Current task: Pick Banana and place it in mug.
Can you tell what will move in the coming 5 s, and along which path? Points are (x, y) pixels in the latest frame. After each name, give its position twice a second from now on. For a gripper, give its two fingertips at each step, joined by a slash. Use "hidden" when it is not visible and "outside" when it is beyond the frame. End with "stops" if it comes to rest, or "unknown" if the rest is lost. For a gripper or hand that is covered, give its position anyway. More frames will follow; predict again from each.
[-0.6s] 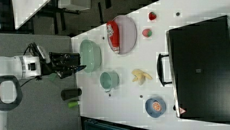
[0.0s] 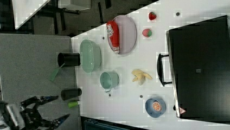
yellow peeled toy banana: (141, 76) (141, 76) (141, 76) (141, 76) (140, 75) (133, 76) (114, 79) (82, 79) (82, 86) (92, 84) (101, 82)
black two-finger gripper: (59, 97)/(70, 115) (87, 90)/(95, 102) (115, 84)/(120, 89) (140, 77)/(142, 78) (142, 76)/(144, 77) (136, 77)/(138, 77) (116, 81)/(119, 81) (86, 82)/(88, 82) (85, 88)/(87, 88) (93, 86)/(96, 87) (101, 84)/(105, 87)

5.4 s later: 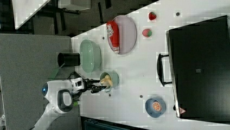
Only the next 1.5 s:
black two-finger gripper: (100, 81)/(107, 87) (91, 77)/(99, 85) (81, 74)/(89, 87) (71, 70)/(80, 89)

